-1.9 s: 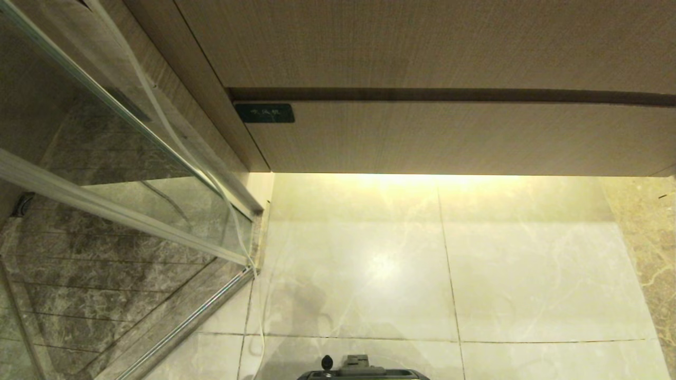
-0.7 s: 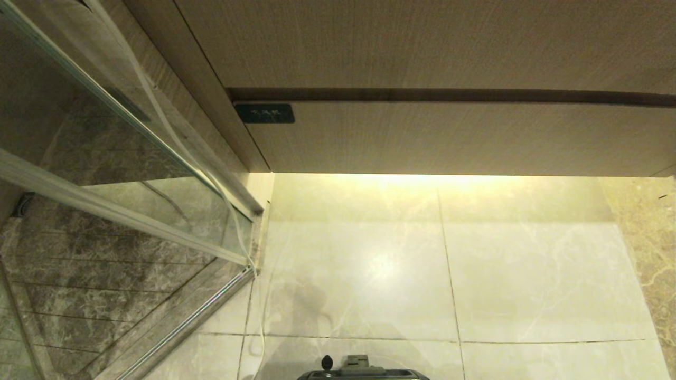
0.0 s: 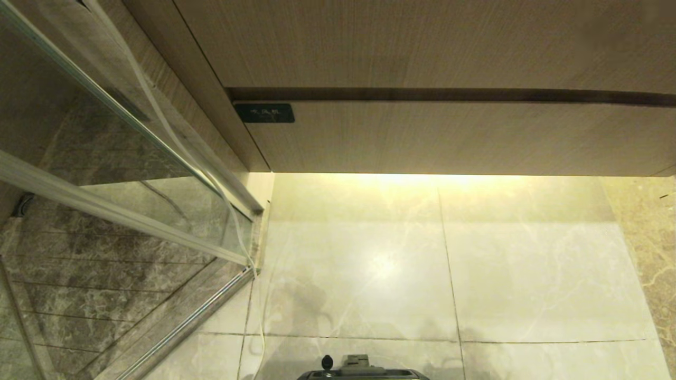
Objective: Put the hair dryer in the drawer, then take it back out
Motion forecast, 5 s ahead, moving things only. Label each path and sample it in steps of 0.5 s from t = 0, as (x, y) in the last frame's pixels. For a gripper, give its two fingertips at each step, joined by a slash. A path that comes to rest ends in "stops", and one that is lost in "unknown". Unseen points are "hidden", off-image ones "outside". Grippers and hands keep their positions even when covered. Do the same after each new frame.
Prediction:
wooden drawer: (461, 133) (461, 133) (461, 133) (461, 133) (461, 133) (461, 133) (461, 133) (461, 135) (462, 137) (464, 153) (466, 168)
robot's right gripper: outside (627, 215)/(634, 154) (542, 184)/(559, 126) (530, 166)/(547, 100) (528, 170)/(545, 104) (518, 162)/(534, 98) (505, 153)/(522, 93) (494, 149)/(510, 93) (509, 181)/(521, 130) (520, 201)/(531, 150) (545, 233)/(554, 178)

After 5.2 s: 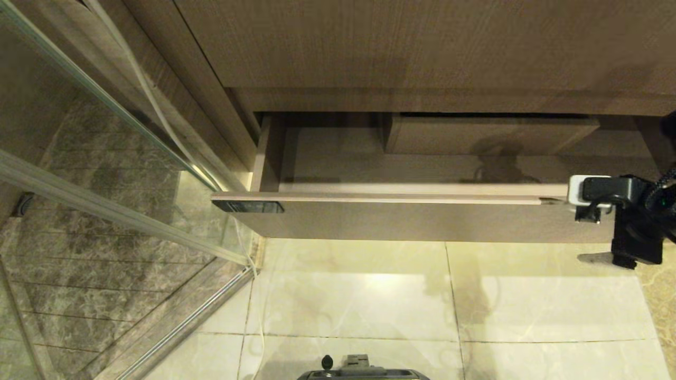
wooden drawer: (467, 174) (470, 189) (473, 206) (477, 225) (480, 239) stops
robot's right gripper: (573, 261)/(580, 201) (599, 264)/(622, 200) (652, 263)/outside outside outside outside outside outside outside outside outside

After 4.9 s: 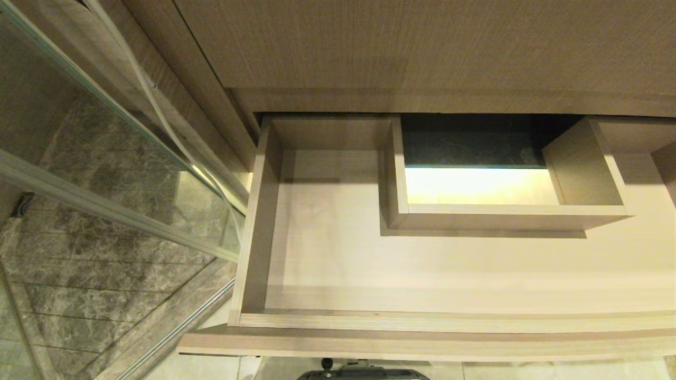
wooden drawer: (480, 241) (480, 241) (480, 241) (480, 241) (480, 241) (470, 238) (424, 227) (407, 224) (451, 236) (495, 248) (519, 258)

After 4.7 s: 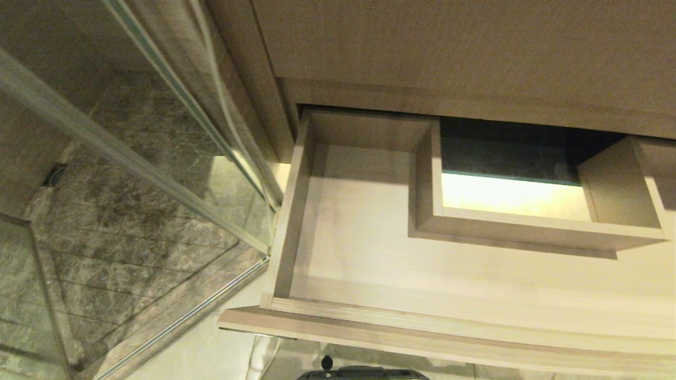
wooden drawer: (509, 252) (524, 261) (540, 270) (539, 272) (531, 273) (523, 274) (524, 284) (534, 305) (535, 313) (559, 354) (579, 379)

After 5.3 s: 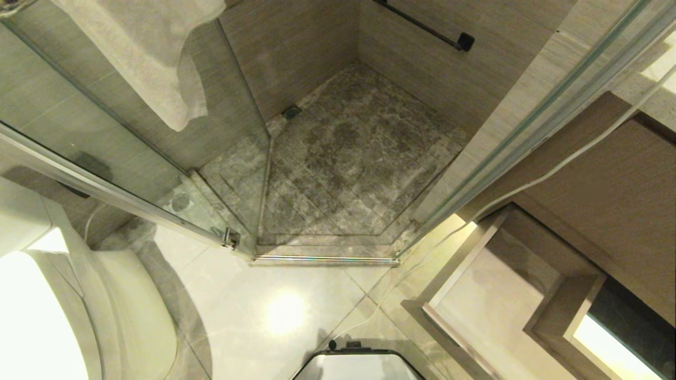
wooden drawer: (583, 379) (583, 379) (583, 379) (557, 351) (530, 322) (518, 310) (517, 309) (514, 310) (507, 310) (500, 309) (496, 309)

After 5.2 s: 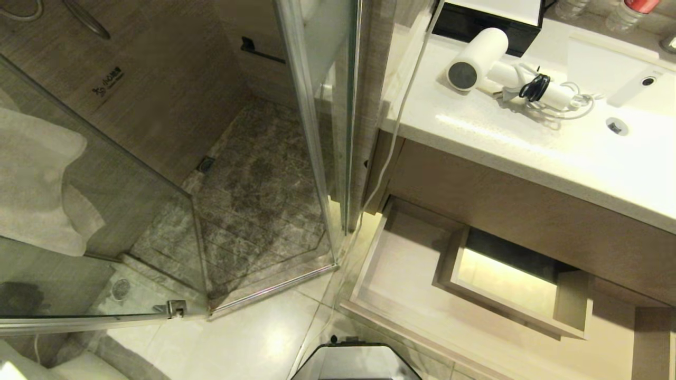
wooden drawer: (494, 309) (493, 310) (494, 320) (500, 344) (506, 369) (508, 375) stops
robot's right gripper: outside outside outside outside outside outside outside outside outside (628, 251)/(632, 203) (573, 205)/(590, 153)

